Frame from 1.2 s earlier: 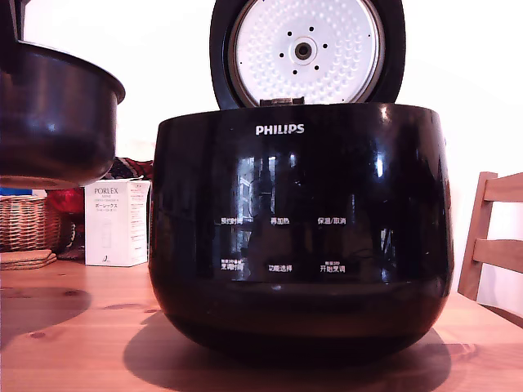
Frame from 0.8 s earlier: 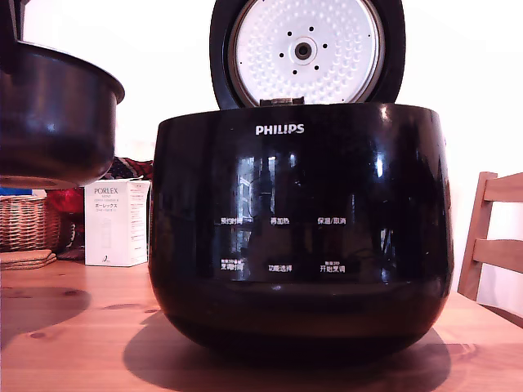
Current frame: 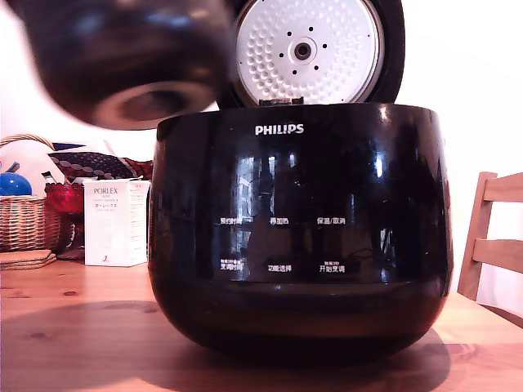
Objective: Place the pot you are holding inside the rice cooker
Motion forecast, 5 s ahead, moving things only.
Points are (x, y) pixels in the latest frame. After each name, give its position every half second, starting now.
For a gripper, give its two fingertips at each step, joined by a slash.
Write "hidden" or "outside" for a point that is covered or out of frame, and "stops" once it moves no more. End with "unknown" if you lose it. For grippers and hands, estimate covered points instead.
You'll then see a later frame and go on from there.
black inner pot: (127, 49) (199, 37) (274, 46) (291, 80) (292, 95) (292, 101) (291, 104) (293, 108) (298, 116) (299, 126) (297, 126)
black robot gripper: outside outside outside (257, 69)/(265, 64) (255, 68)/(263, 63) (257, 74)/(265, 69) (261, 78)/(269, 73) (269, 82)/(277, 78) (279, 89)/(287, 84) (282, 98)/(290, 93) (279, 101)/(287, 95)

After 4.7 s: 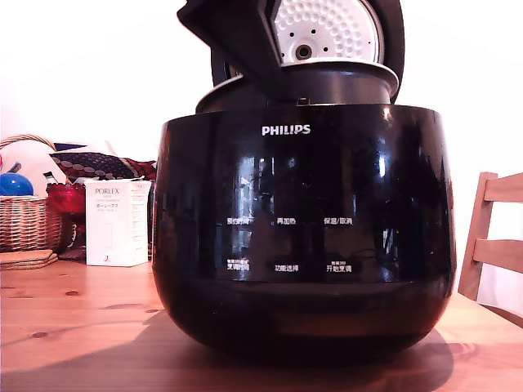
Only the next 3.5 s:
black inner pot: (299, 131) (295, 123) (292, 120) (294, 132) (294, 129) (297, 158) (297, 173) (297, 173)
black robot gripper: (281, 103)/(289, 97) (278, 100)/(285, 93) (270, 98)/(278, 91) (253, 108)/(263, 100) (257, 107)/(266, 100) (258, 103)/(272, 95) (253, 80)/(268, 73) outside

